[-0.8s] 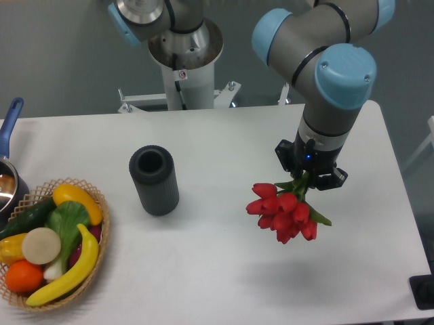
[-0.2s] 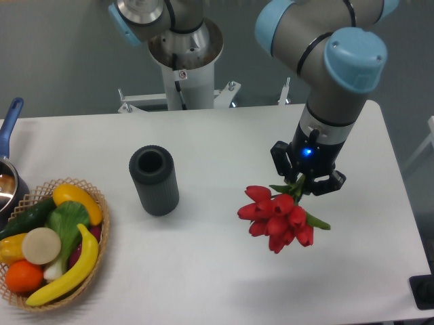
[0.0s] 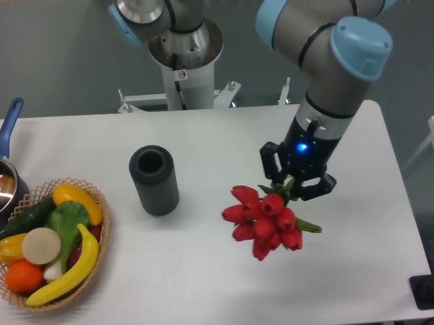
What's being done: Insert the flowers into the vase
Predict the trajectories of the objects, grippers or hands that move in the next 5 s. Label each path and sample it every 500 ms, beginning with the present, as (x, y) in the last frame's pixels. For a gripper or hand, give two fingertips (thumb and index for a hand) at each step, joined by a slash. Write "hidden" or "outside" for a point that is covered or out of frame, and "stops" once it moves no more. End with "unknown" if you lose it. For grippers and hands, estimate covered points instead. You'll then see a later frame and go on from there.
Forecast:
red tulip bouquet: (267, 220) (224, 226) (178, 196) (141, 132) (142, 104) (140, 105) (138, 107) (134, 115) (134, 124) (138, 131) (148, 142)
gripper: (283, 203)/(280, 201) (225, 217)/(222, 215) (174, 199)/(171, 196) (135, 152)/(130, 147) (141, 127)/(137, 122) (142, 130)/(138, 125) (137, 133)/(133, 128) (134, 140)/(129, 135) (138, 150)/(129, 140) (143, 161)/(132, 147) (162, 163)/(136, 135)

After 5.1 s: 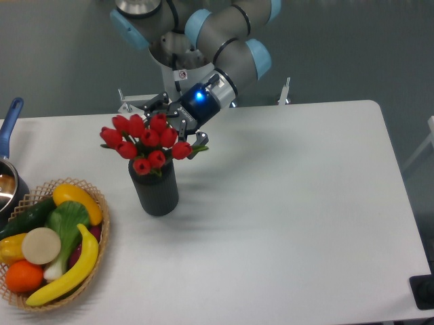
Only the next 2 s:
red tulip bouquet: (149, 144) (141, 143) (134, 142) (130, 142) (131, 168)
dark ribbed vase: (154, 181) (156, 181) (157, 181) (158, 180) (159, 202)
human hand: outside outside (142, 224)/(189, 212) (142, 211)/(187, 198) (143, 224)/(186, 209)
gripper: (163, 163)/(137, 135) (176, 153)/(147, 127) (213, 128)/(182, 113) (240, 116)/(204, 105) (280, 106)/(240, 98)

